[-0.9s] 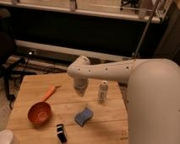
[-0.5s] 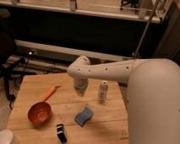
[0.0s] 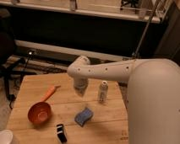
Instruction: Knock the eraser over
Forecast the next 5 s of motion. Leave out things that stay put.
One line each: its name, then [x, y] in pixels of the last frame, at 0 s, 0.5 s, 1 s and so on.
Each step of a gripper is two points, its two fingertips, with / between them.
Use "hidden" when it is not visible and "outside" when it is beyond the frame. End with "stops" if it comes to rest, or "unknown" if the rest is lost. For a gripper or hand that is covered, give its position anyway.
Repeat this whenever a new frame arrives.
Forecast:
black eraser with white stripes: [62, 134] [62, 134] [62, 134] [62, 134] [62, 134] [62, 134] [62, 134] [62, 134] [62, 134] [71, 133] [80, 131]
robot's right gripper: [80, 95]/[81, 94] [80, 95]/[81, 94] [80, 95]/[81, 94] [70, 101]/[70, 99] [60, 112]/[60, 110] [58, 114]/[58, 113] [55, 119]/[55, 117] [53, 123]/[53, 121] [51, 129]/[51, 127] [58, 128]/[58, 126] [67, 117]/[67, 115]

